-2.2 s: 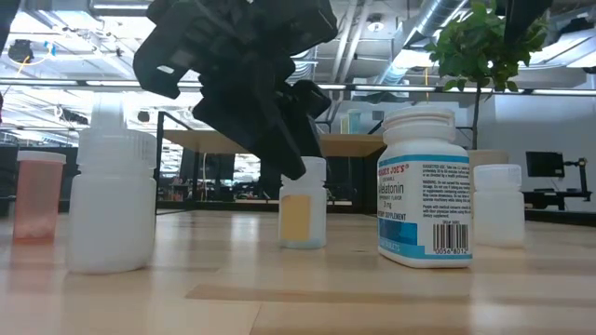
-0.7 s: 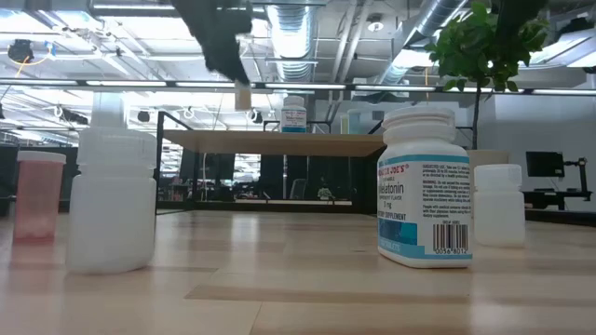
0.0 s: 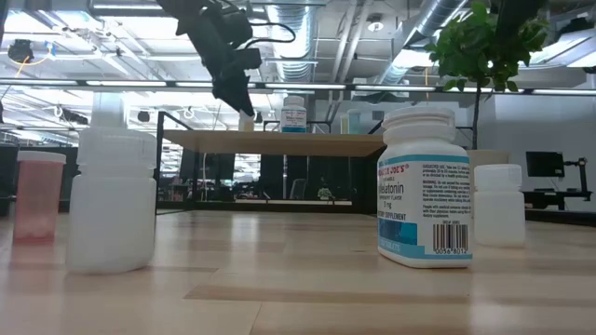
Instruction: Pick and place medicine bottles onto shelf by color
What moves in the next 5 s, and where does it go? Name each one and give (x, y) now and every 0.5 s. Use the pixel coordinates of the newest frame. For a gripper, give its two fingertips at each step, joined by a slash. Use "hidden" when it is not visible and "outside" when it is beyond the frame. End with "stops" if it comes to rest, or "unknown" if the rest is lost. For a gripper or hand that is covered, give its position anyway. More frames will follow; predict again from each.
plain white plastic bottle: (498, 206) (498, 206) (498, 206) (498, 206) (498, 206) (352, 201) (302, 200) (249, 199) stops
white and blue melatonin bottle: (424, 188) (424, 188) (424, 188) (424, 188) (424, 188) (424, 188) (424, 188) (424, 188) (424, 188) (424, 188) (347, 190)
robot's left gripper: (248, 117)/(251, 115) (252, 106)/(257, 104) (239, 69)/(236, 57) (219, 43)/(208, 28) (216, 54)/(206, 41) (216, 54)/(206, 41) (216, 54)/(206, 41) (213, 55)/(203, 41) (214, 55)/(204, 41) (223, 53)/(213, 40) (231, 51)/(222, 39)
robot's right gripper: (505, 25)/(500, 42) (506, 25)/(501, 42) (533, 63)/(524, 82) (582, 166)/(570, 183) (513, 231)/(511, 233) (398, 223)/(401, 223) (320, 212)/(326, 211) (274, 212)/(282, 212) (404, 121)/(405, 127) (571, 152)/(558, 173) (380, 211)/(391, 214)

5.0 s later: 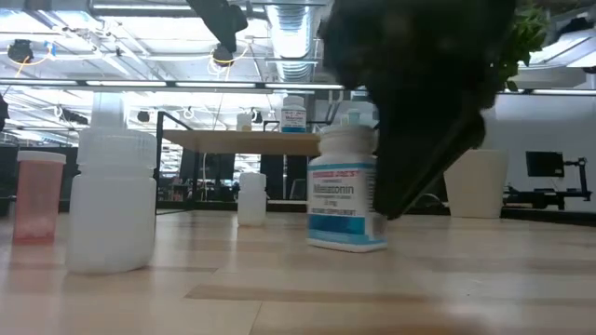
plain white plastic bottle: (251, 199) (251, 199) (251, 199) (251, 199) (251, 199) (251, 199) (251, 199) (251, 199) (252, 186) (250, 109) (242, 107)
white and blue melatonin bottle: (347, 190) (298, 189) (278, 189) stops
robot's left gripper: (231, 51)/(222, 39) (230, 51)/(220, 39) (229, 51)/(219, 39) (200, 59)/(190, 46) (157, 69)/(139, 50) (188, 119)/(173, 110) (239, 176)/(226, 179) (267, 182)/(259, 186) (257, 180)/(253, 182) (250, 96)/(247, 95) (240, 100)/(241, 98)
robot's right gripper: (380, 211)/(391, 214) (327, 206)/(338, 209) (346, 150)/(352, 156) (357, 140)/(360, 148) (414, 154)/(411, 159) (494, 152)/(485, 155) (535, 146)/(523, 150) (535, 146)/(522, 150) (535, 146)/(523, 150) (529, 145)/(517, 149) (528, 145)/(516, 149)

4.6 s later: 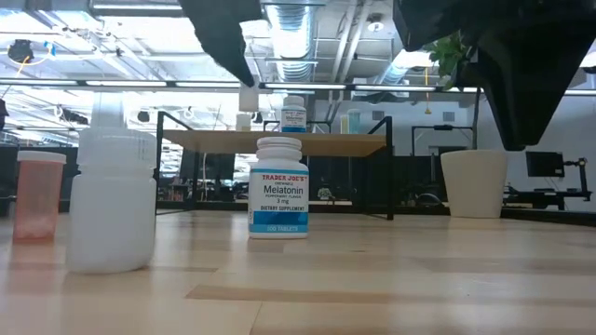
plain white plastic bottle: (249, 93) (241, 110) (242, 118) stops
robot's left gripper: (251, 87)/(250, 86) (240, 102)/(241, 101) (244, 115)/(245, 114) (244, 115)/(246, 112) (250, 74)/(252, 68) (225, 50)/(223, 39) (161, 2)/outside outside outside stops
robot's right gripper: (528, 145)/(517, 149) (528, 145)/(517, 149) (527, 145)/(516, 149) (528, 145)/(517, 149) (510, 139)/(500, 146) (409, 112)/(404, 131) (331, 119)/(333, 141) (276, 98)/(271, 115) (259, 115)/(258, 128) (273, 124)/(269, 139) (272, 146)/(268, 157)

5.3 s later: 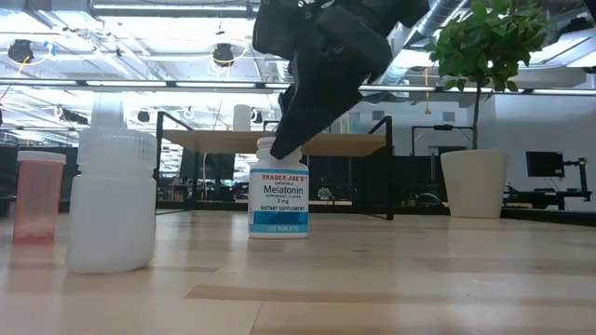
white and blue melatonin bottle: (278, 189) (278, 189) (286, 160) (293, 131) (297, 107) (294, 106) (293, 109) stops
robot's right gripper: (275, 153)/(270, 162) (272, 157)/(275, 164) (277, 91)/(282, 97) (289, 83)/(295, 84) (293, 91)/(299, 94) (288, 87)/(294, 91) (286, 85)/(294, 90) (280, 59)/(286, 65) (290, 101)/(292, 105) (299, 112)/(301, 114) (336, 92)/(337, 97)

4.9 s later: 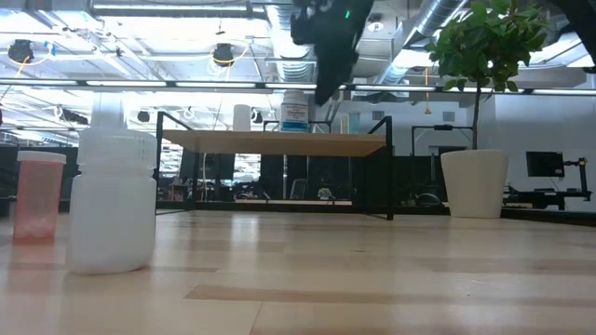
plain white plastic bottle: (113, 202) (113, 202) (113, 202) (113, 202) (113, 202) (111, 201) (139, 124) (174, 29) (201, 68) (223, 103) (223, 118)
robot's left gripper: outside outside outside (188, 104)/(122, 84) (168, 132)/(82, 123) (157, 162)/(62, 157) (137, 153)/(94, 151) (185, 17)/(166, 7) (228, 66)/(224, 63) (225, 92)/(223, 90) (228, 115)/(226, 113)
robot's right gripper: (315, 103)/(317, 106) (423, 62)/(415, 69) (542, 62)/(525, 76) outside/(575, 105) outside/(592, 114) outside/(594, 114) outside/(594, 114) outside/(594, 113) outside/(570, 117) (558, 115)/(538, 123) (558, 115)/(537, 123)

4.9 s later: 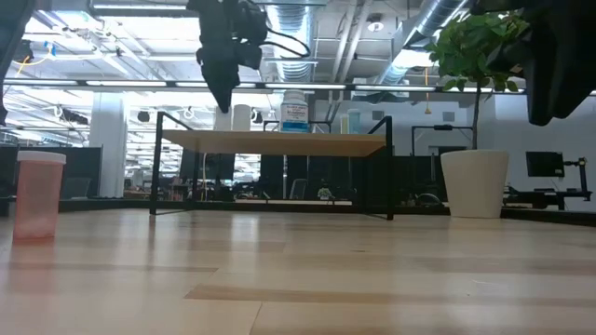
robot's left gripper: (226, 115)/(224, 113) (228, 117)/(226, 115) (223, 93)/(223, 88) (200, 47)/(194, 32) (82, 105)/(66, 95) (10, 175)/outside (42, 192)/(16, 184) (50, 187)/(24, 177) (62, 177)/(35, 164) (28, 187)/outside (1, 195)/outside
robot's right gripper: (558, 115)/(537, 123) (558, 115)/(538, 123) (558, 115)/(538, 123) (555, 113)/(538, 123) (551, 109)/(535, 119) (547, 105)/(532, 117) stops

